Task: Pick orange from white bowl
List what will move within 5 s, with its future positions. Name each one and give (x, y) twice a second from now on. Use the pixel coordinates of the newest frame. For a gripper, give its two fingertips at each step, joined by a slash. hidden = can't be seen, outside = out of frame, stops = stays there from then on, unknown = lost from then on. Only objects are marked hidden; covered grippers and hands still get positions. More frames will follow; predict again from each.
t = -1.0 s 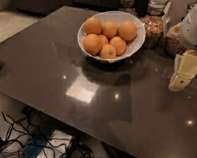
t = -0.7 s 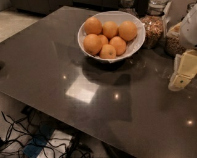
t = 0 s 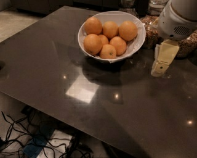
robot gripper with yellow fingers: (155, 75)/(151, 27) (149, 66)/(144, 21) (147, 62)/(142, 16) (146, 59)/(142, 13) (145, 56)/(142, 10) (144, 52)/(143, 8) (143, 48)/(142, 5) (141, 45)/(142, 2) (139, 41)/(139, 0) (136, 42)/(135, 2) (134, 42)/(132, 3)

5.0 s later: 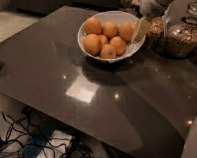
orange: (128, 31) (128, 31) (128, 31) (128, 31) (128, 31) (128, 30) (128, 30) (128, 30) (127, 30) (128, 28) (128, 26)
robot gripper with yellow fingers: (134, 42)/(132, 3) (133, 43)/(131, 7) (131, 44)/(129, 13) (129, 45)/(127, 17) (128, 46)/(126, 19) (126, 43)/(125, 21) (126, 41)/(124, 22) (126, 41)/(124, 22) (126, 40)/(124, 20) (127, 39)/(125, 18) (128, 37)/(126, 16)

